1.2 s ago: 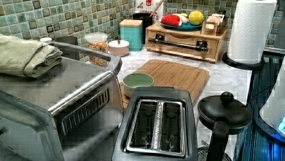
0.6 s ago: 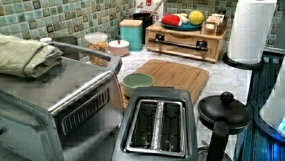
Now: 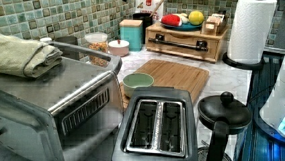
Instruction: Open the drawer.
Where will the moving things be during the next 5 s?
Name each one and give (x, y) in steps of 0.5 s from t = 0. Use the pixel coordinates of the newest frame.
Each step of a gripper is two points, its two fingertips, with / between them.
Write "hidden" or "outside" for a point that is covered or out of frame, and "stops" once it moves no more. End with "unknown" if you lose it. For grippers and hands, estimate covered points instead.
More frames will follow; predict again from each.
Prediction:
black robot gripper: outside (136, 11)/(149, 6) (146, 19)/(158, 12) (153, 26)/(164, 17) (157, 32)/(167, 23) (160, 37)/(169, 28) (162, 40)/(171, 31) (164, 45)/(174, 36) (168, 54)/(177, 45) (169, 56)/(178, 48) (165, 58)/(174, 49)

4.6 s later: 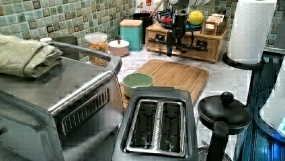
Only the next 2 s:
wooden drawer with black handle: (186, 40) (185, 42) (181, 44) (175, 49) (171, 52)
black robot gripper: (169, 56)/(178, 48) (163, 58)/(173, 50) (156, 61)/(167, 52) (147, 67)/(160, 58) (143, 72)/(156, 61)

